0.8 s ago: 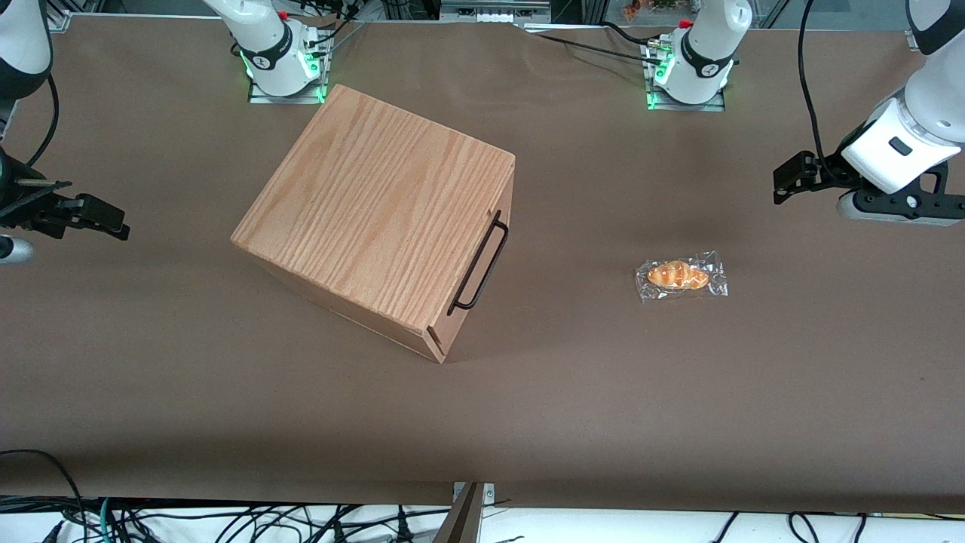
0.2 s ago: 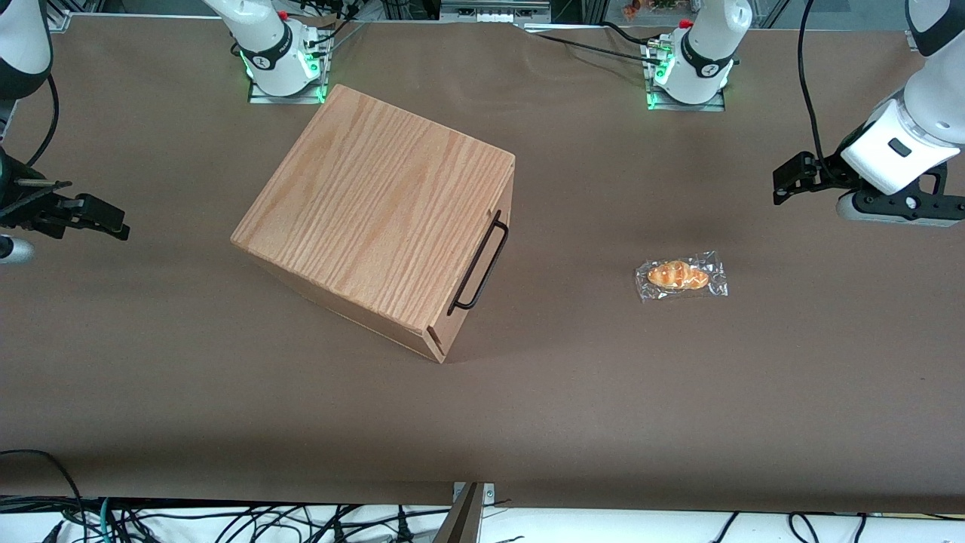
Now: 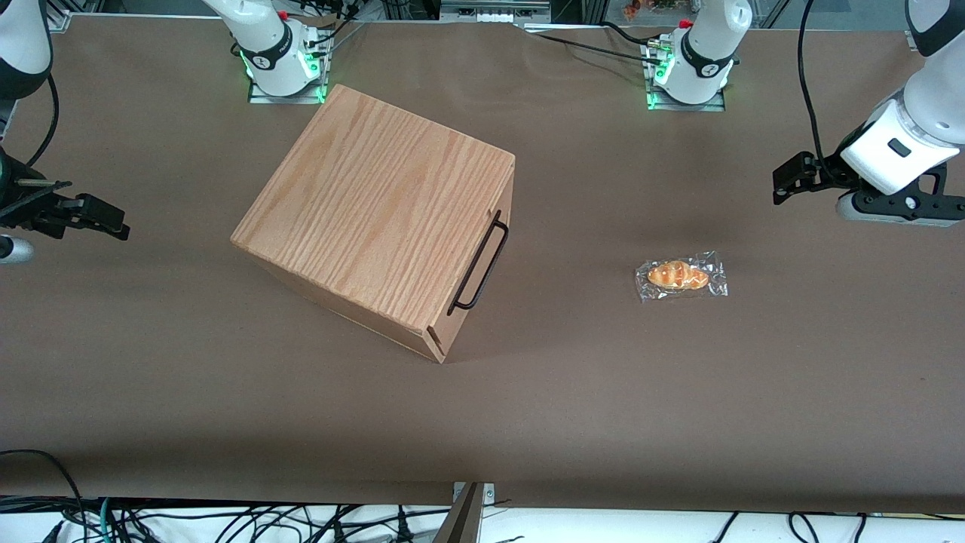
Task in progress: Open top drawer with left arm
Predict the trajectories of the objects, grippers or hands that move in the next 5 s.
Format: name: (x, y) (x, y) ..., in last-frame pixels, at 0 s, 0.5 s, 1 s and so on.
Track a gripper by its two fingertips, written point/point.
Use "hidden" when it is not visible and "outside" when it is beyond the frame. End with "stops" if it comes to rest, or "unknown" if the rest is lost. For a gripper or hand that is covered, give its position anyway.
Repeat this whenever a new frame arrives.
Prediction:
wooden top drawer with black handle: (410, 229) (410, 229) (410, 229) (410, 229) (410, 229) (410, 229) (410, 229) (410, 229) (410, 229) (415, 232) (447, 246)
gripper: (777, 199)/(838, 203) (777, 197)/(837, 202) (776, 197)/(837, 201) (769, 201)/(828, 206) (673, 210)/(725, 224) (563, 217)/(609, 239) (506, 250)/(549, 273) (488, 259)/(531, 281) (486, 261)/(528, 282) (490, 265)/(531, 287) (510, 276)/(552, 298)

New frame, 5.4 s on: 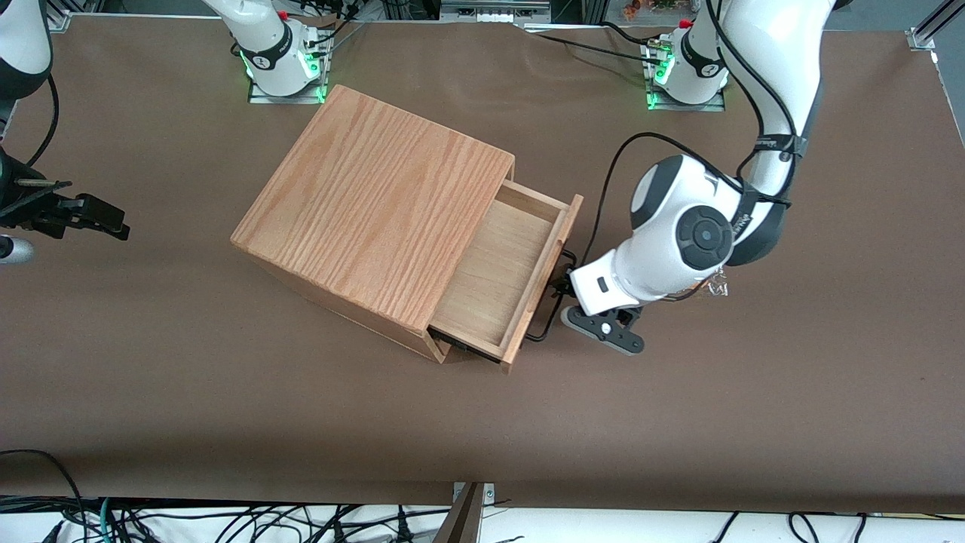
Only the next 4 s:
wooden top drawer with black handle: (478, 259) (511, 275) stops
gripper: (556, 294)/(598, 316) (594, 308)/(637, 327) (594, 303)/(637, 321) (593, 287)/(633, 297) (642, 251)/(685, 264) (719, 240)/(777, 250) (728, 237)/(788, 245) (768, 206)/(828, 210) (774, 198)/(833, 200)

